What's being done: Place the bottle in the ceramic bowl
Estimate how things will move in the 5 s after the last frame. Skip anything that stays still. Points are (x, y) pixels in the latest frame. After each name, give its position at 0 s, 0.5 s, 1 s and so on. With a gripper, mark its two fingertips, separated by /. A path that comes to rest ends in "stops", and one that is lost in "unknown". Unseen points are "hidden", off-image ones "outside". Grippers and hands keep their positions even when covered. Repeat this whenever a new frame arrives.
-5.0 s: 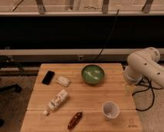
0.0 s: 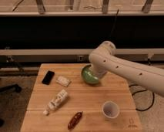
robot's right gripper: (103, 85)/(90, 71) (99, 84)/(86, 71) (95, 83)/(81, 71) (90, 82)/(75, 71) (84, 81)/(69, 72) (81, 81)/(65, 72) (77, 80)/(61, 73) (75, 81)/(60, 73) (74, 82)/(58, 74) (71, 84)/(55, 77) (69, 85)/(54, 79)

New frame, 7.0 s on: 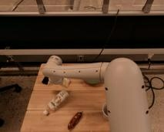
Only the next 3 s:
robot's right gripper: (66, 88)/(50, 86) (72, 91)/(55, 89) (70, 97)/(53, 94) (65, 99)/(48, 97) (62, 101)/(49, 99) (57, 100)/(54, 100) (58, 98)/(55, 98)

